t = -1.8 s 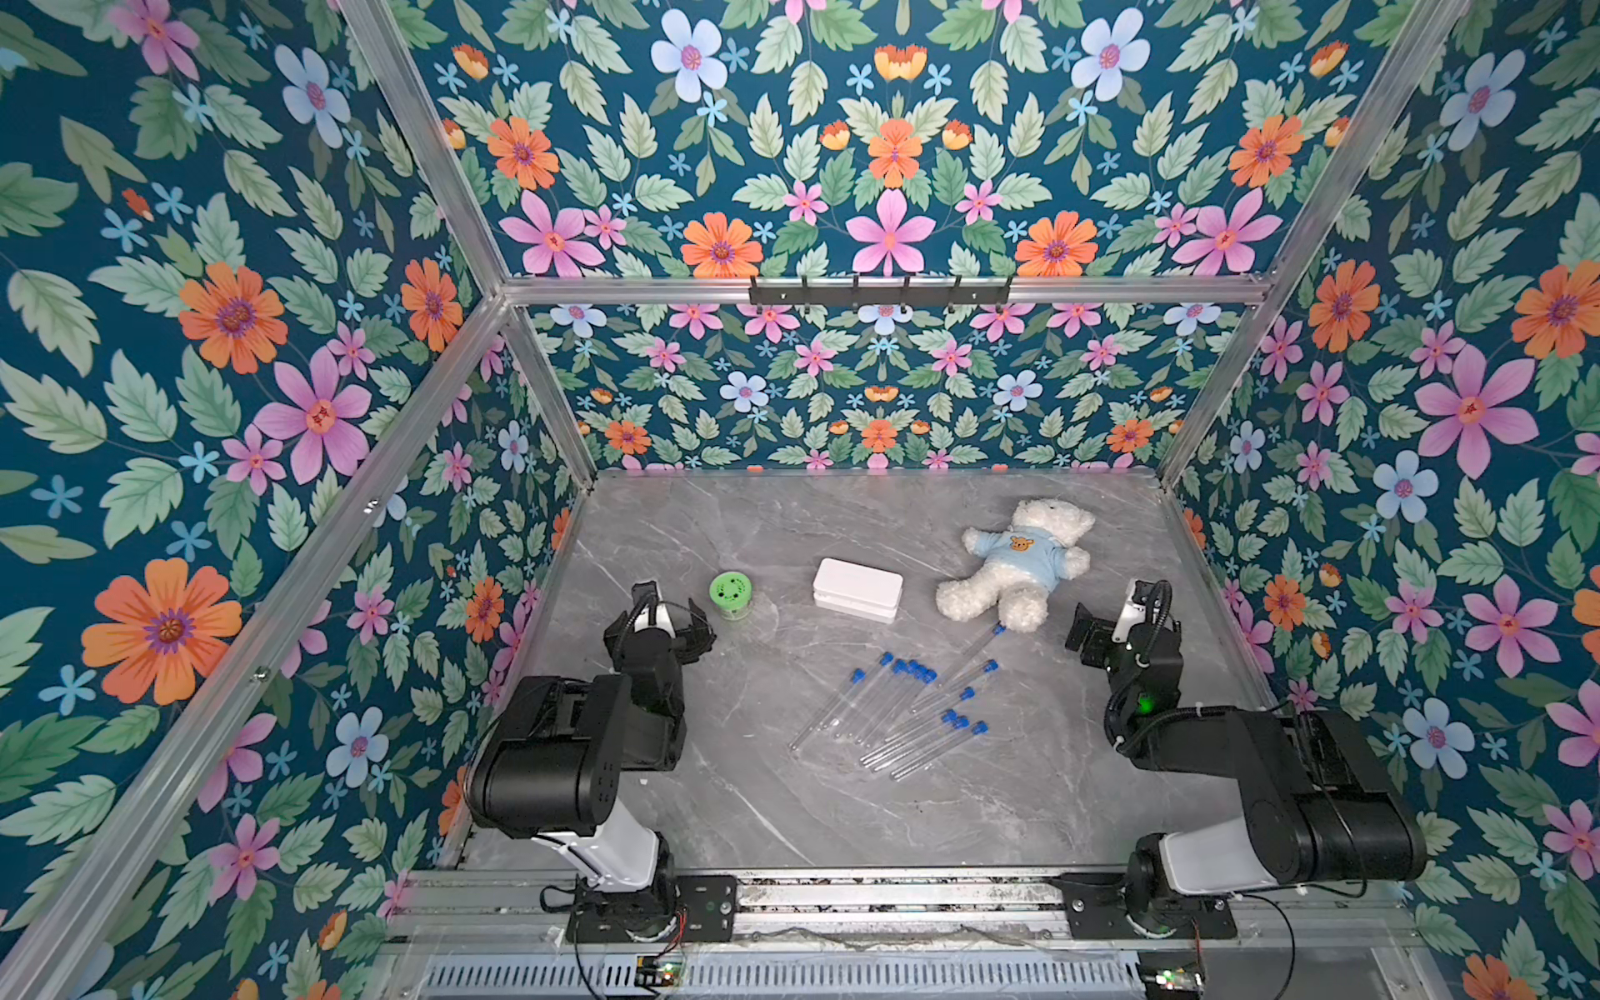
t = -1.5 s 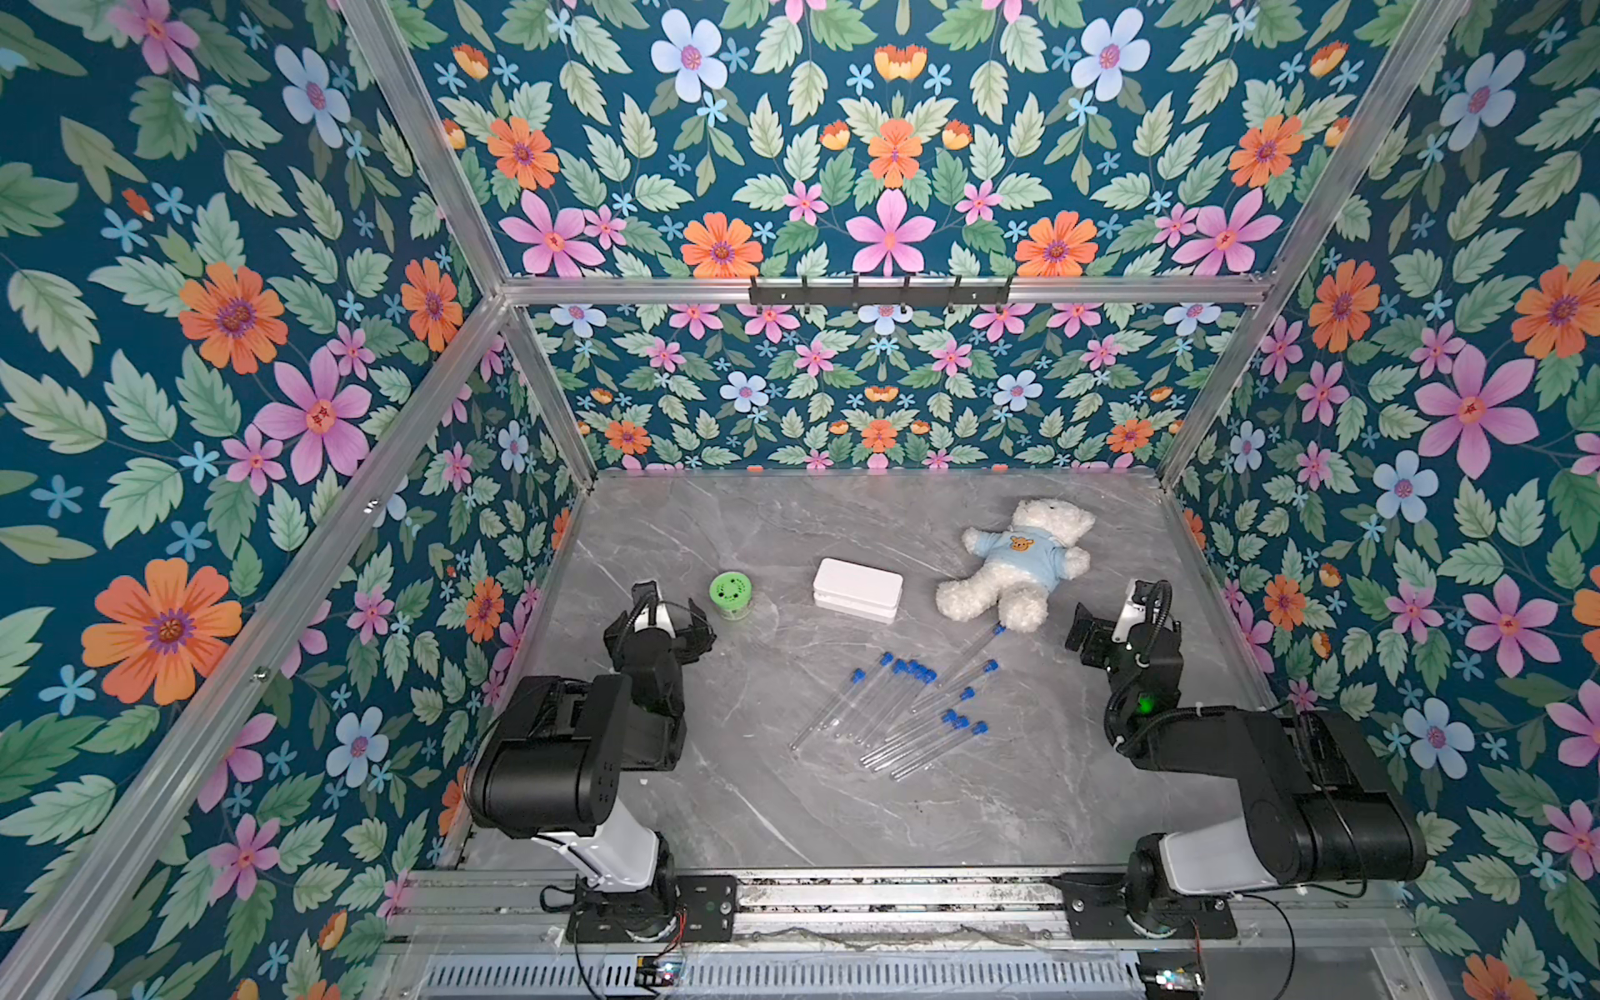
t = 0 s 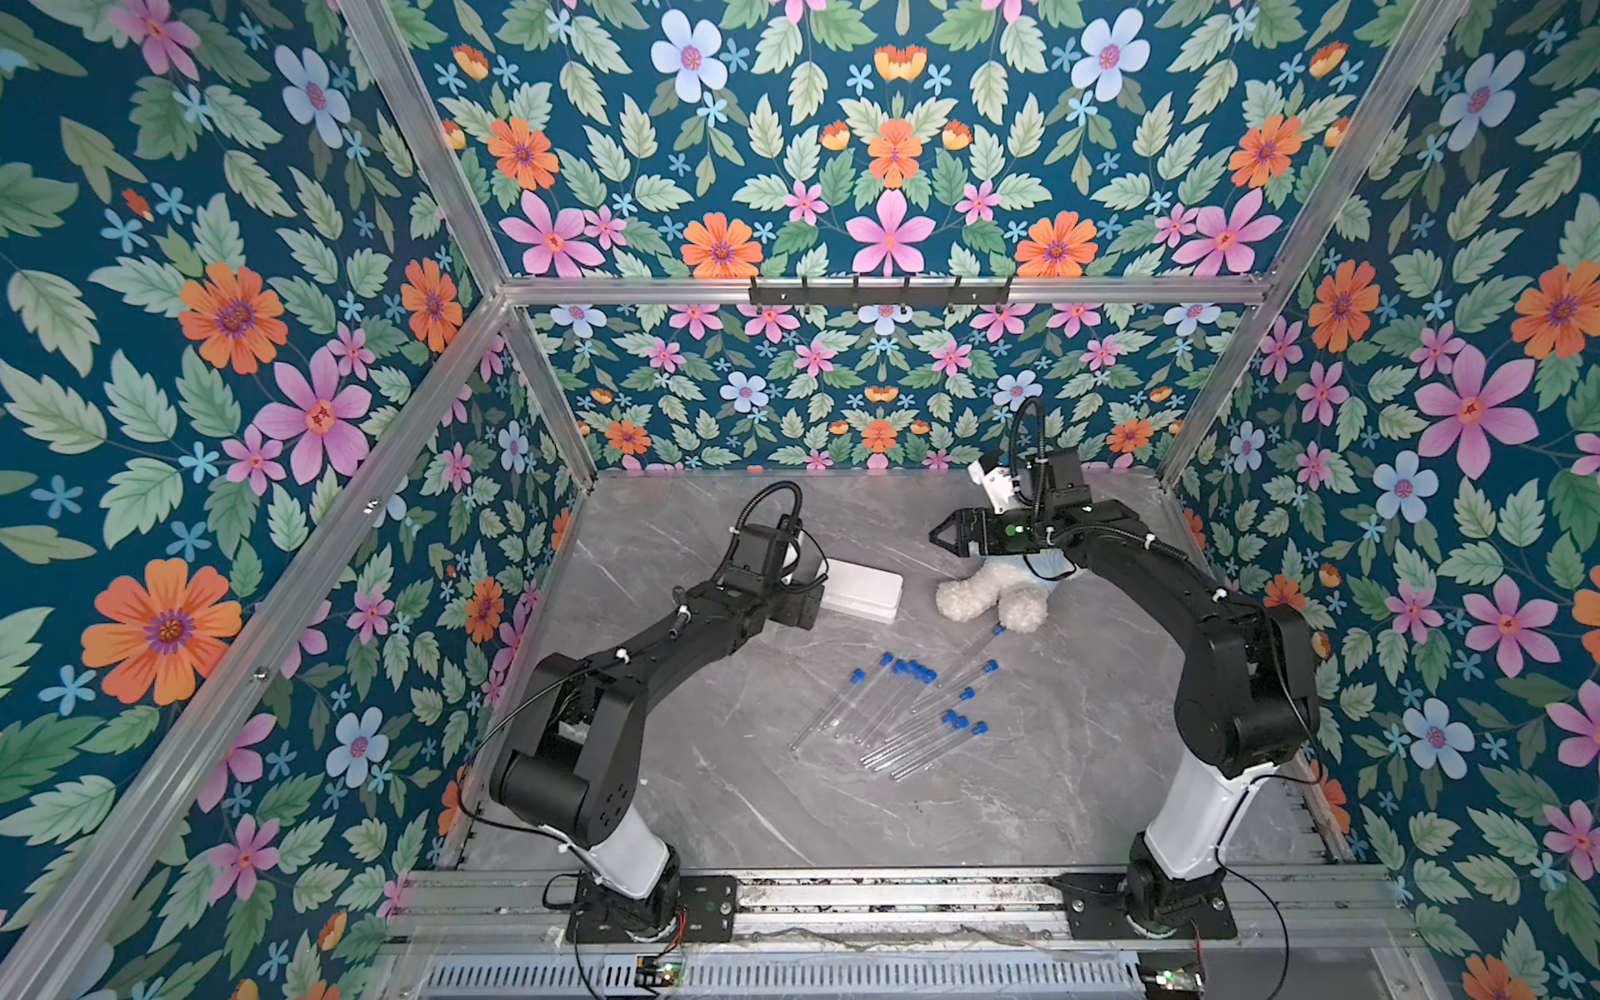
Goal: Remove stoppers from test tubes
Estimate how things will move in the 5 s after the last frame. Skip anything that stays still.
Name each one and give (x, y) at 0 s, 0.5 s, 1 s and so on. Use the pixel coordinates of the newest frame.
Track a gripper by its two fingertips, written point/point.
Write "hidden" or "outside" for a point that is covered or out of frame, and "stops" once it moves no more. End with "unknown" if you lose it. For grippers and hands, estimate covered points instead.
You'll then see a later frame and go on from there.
clear test tube: (825, 715) (825, 715) (825, 715) (825, 715) (825, 715) (825, 715) (825, 715) (836, 693) (847, 672) (858, 662) (860, 660)
blue stopper: (857, 675) (857, 675) (857, 675) (857, 675) (857, 675) hidden hidden hidden hidden (883, 627) hidden
robot's left gripper: (761, 575)/(814, 592) (780, 646)/(826, 668) (795, 672)/(832, 692) (807, 680)/(837, 699) (813, 686)/(835, 702) (818, 688)/(834, 700) (828, 688)/(834, 693) (837, 664)/(843, 669) (843, 644)/(848, 650) (860, 639)/(866, 645) (865, 642)/(870, 649)
robot's right gripper: (932, 536)/(970, 533) (903, 609)/(934, 605) (895, 615)/(925, 612) (897, 619)/(926, 616) (899, 619)/(930, 615) (902, 618)/(933, 614) (910, 613)/(943, 611) (918, 603)/(948, 604) (897, 614)/(916, 614) (890, 620)/(903, 620) (887, 618)/(897, 619)

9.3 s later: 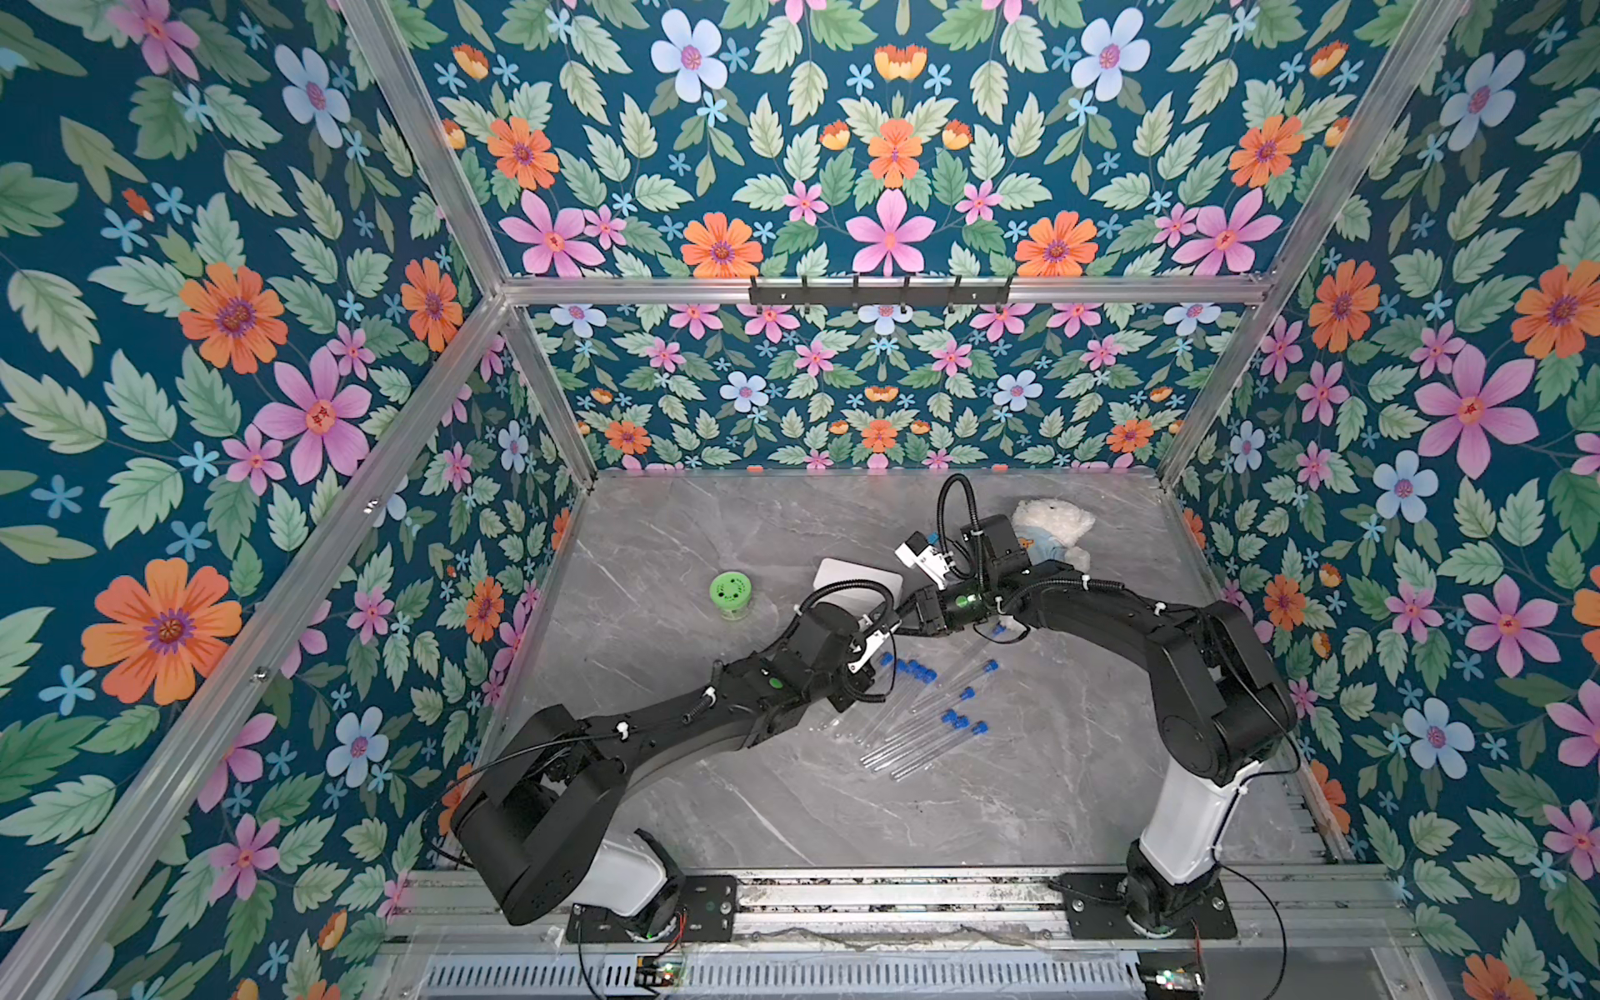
robot's left gripper: (863, 649)/(868, 655) (862, 649)/(868, 656) (864, 645)/(870, 651) (865, 640)/(870, 646) (851, 645)/(856, 652) (827, 647)/(832, 653) (808, 647)/(814, 652) (802, 658)/(808, 663) (800, 661)/(806, 665) (798, 658)/(810, 667) (816, 644)/(834, 659)
robot's right gripper: (882, 627)/(886, 627) (883, 628)/(885, 628) (889, 623)/(892, 623) (893, 620)/(895, 619) (901, 615)/(903, 615) (912, 621)/(915, 621) (929, 634)/(932, 633) (933, 644)/(938, 642) (930, 646)/(946, 640) (925, 637)/(946, 628) (916, 626)/(948, 617)

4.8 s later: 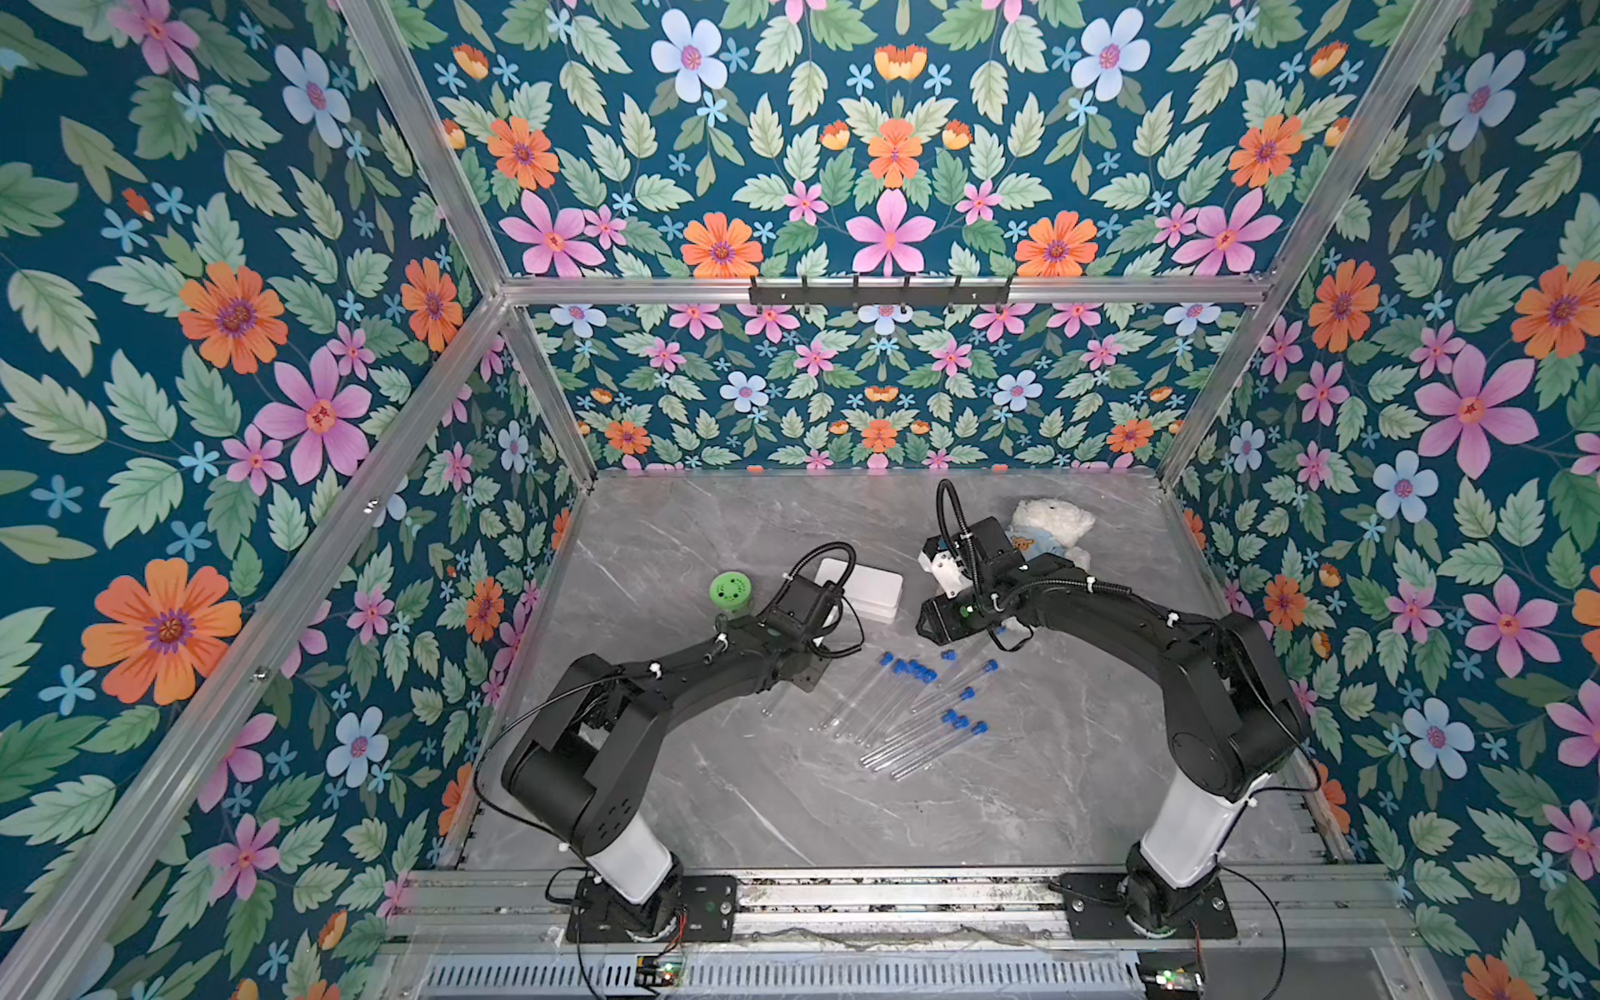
clear test tube: (855, 697) (855, 697) (855, 697) (855, 697) (855, 697) (851, 677) (851, 659) stops
robot's left gripper: (798, 647)/(816, 659) (841, 653)/(858, 669) (856, 668)/(870, 681) (855, 676)/(865, 686) (858, 677)/(862, 682) (843, 663)/(848, 668) (850, 653)/(856, 659) stops
robot's right gripper: (920, 630)/(945, 620) (914, 617)/(945, 613) (907, 619)/(939, 617) (908, 618)/(941, 616) (913, 618)/(948, 616) (896, 623)/(925, 621) (883, 631)/(899, 629) (882, 628)/(892, 628) stops

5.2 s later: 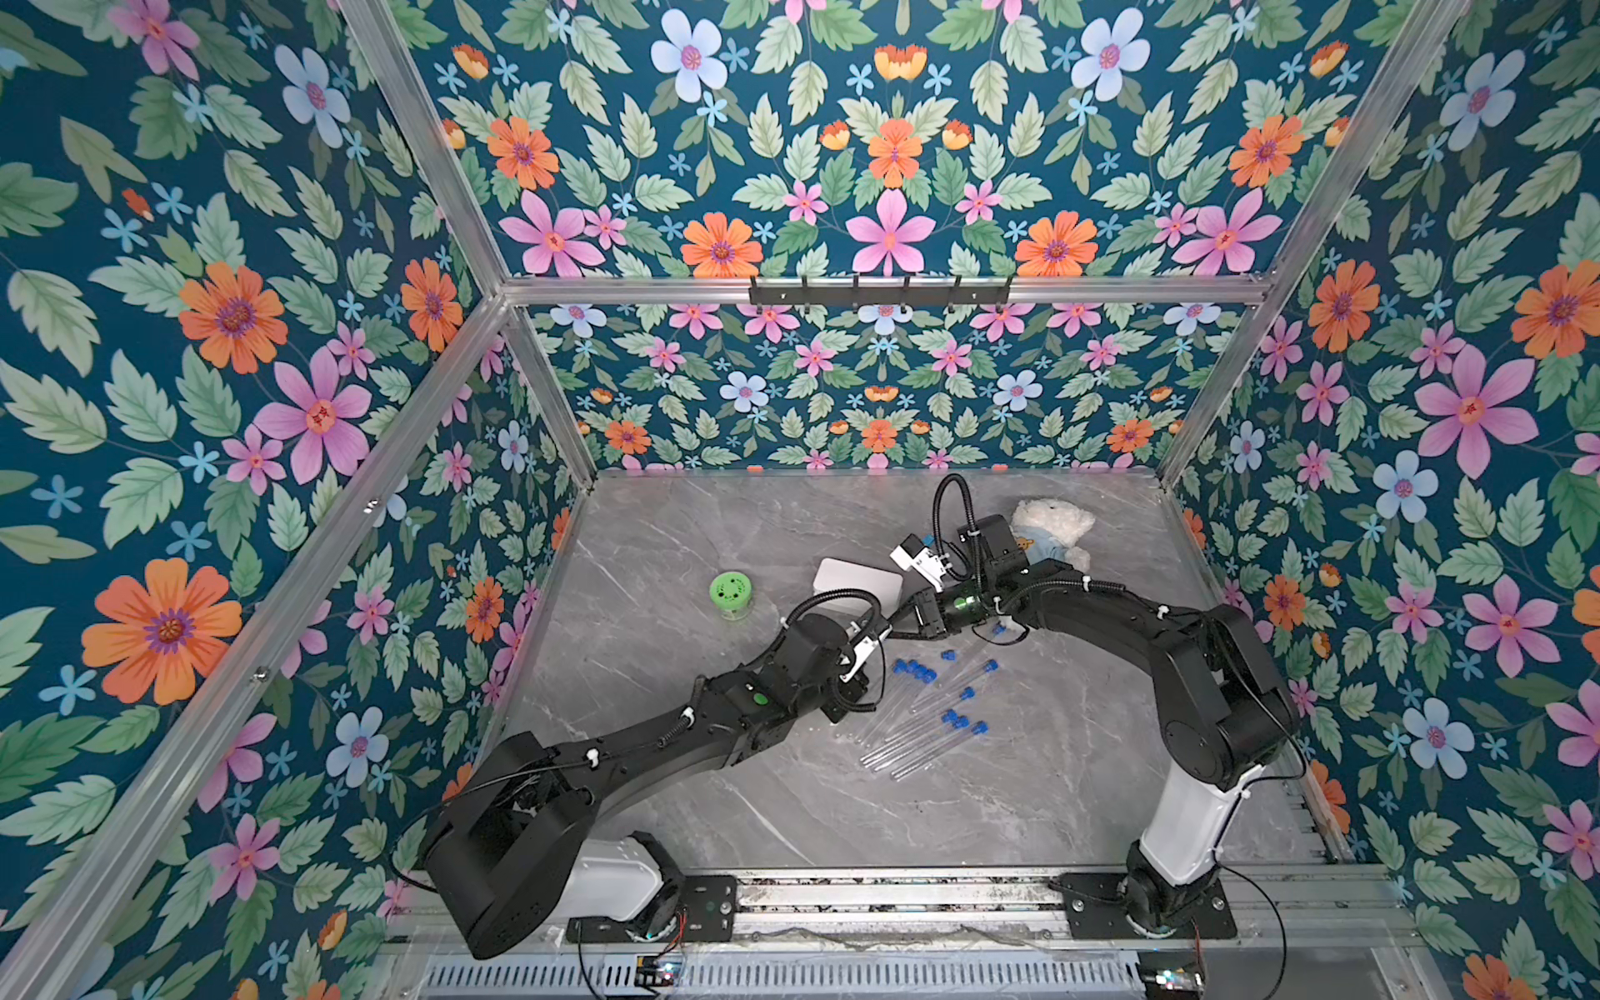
robot's left gripper: (857, 657)/(862, 663) (864, 652)/(869, 658) (865, 649)/(870, 655) (866, 648)/(870, 654) (870, 644)/(875, 650) (847, 657)/(852, 662) (841, 659)/(846, 664) (833, 669)/(838, 674) stops
robot's right gripper: (881, 632)/(883, 632) (892, 625)/(894, 625) (893, 623)/(895, 623) (895, 623)/(898, 622) (902, 616)/(904, 616) (911, 611)/(914, 610) (922, 615)/(926, 615) (927, 639)/(932, 638) (935, 646)/(940, 644) (933, 647)/(944, 642) (934, 631)/(949, 624)

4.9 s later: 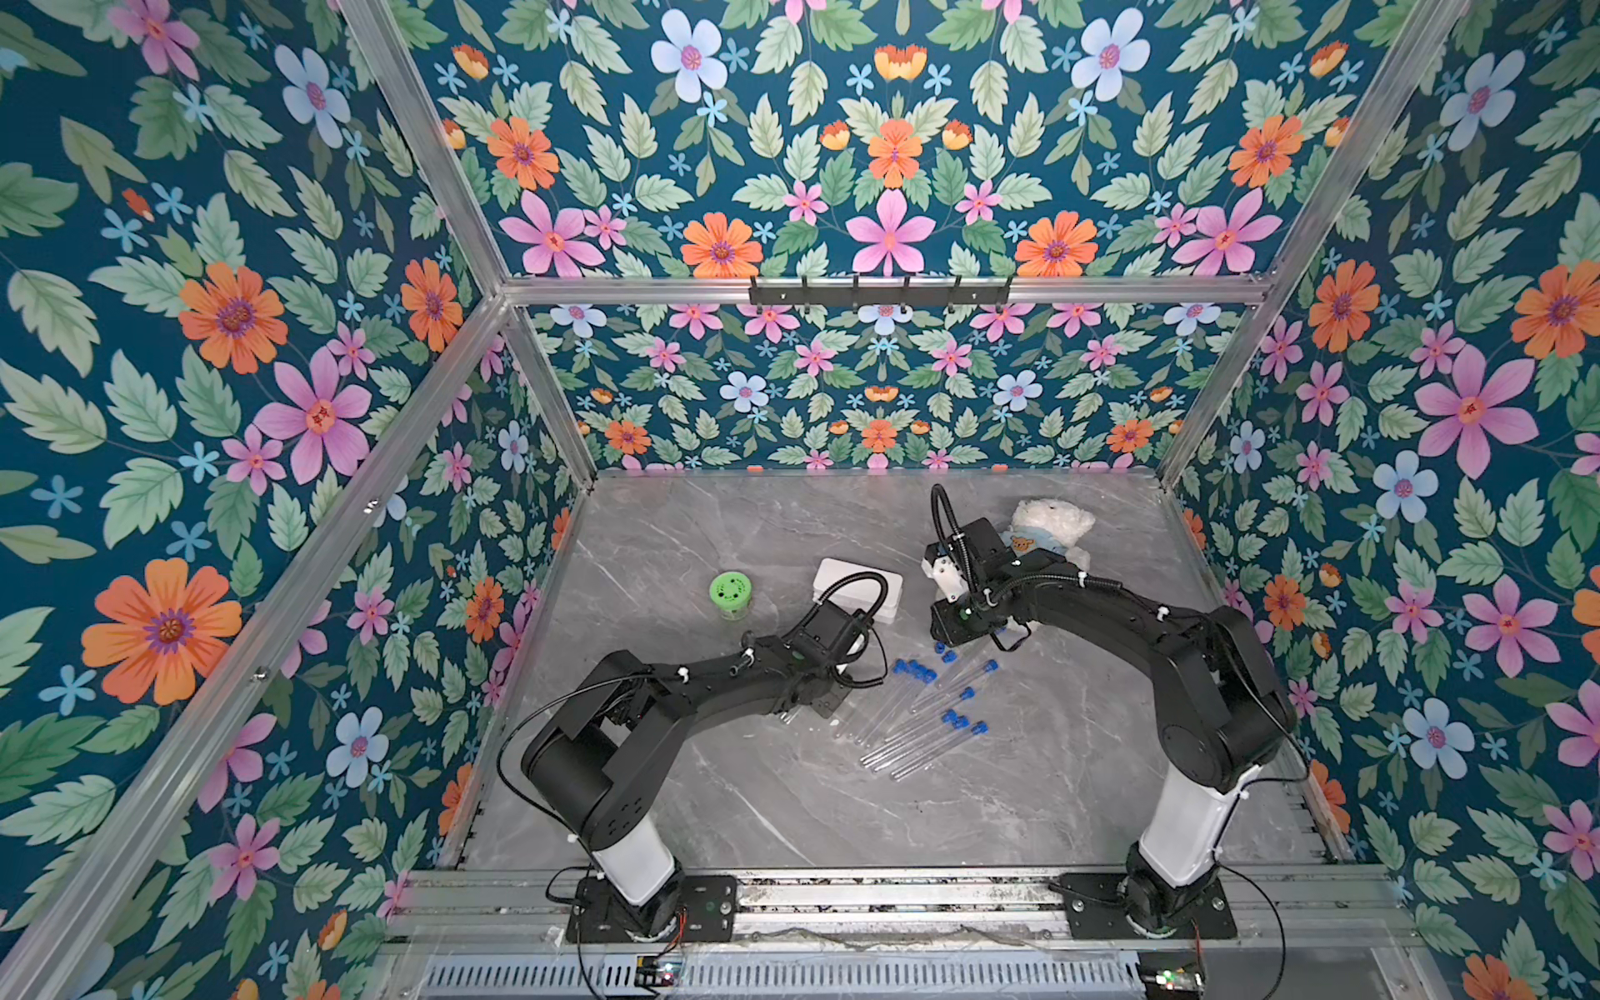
clear test tube: (865, 705) (865, 705) (865, 705) (865, 705) (865, 705) (865, 705) (863, 702) (856, 686) (851, 671) stops
blue stopper: (897, 665) (897, 665) (897, 665) (897, 665) hidden hidden hidden hidden (877, 632) stops
robot's left gripper: (825, 675)/(831, 679) (823, 672)/(833, 681) (835, 654)/(855, 671) (859, 672)/(879, 691) (861, 677)/(878, 694) (861, 681)/(875, 694) (865, 682)/(871, 688) (852, 667)/(858, 672) stops
robot's right gripper: (934, 635)/(948, 629) (931, 620)/(946, 614) (928, 607)/(954, 603) (920, 611)/(945, 610) (918, 613)/(943, 614) (920, 611)/(946, 612) (922, 609)/(949, 610) (916, 612)/(940, 612) (895, 624)/(910, 623) (884, 630)/(894, 629) (882, 633)/(889, 633)

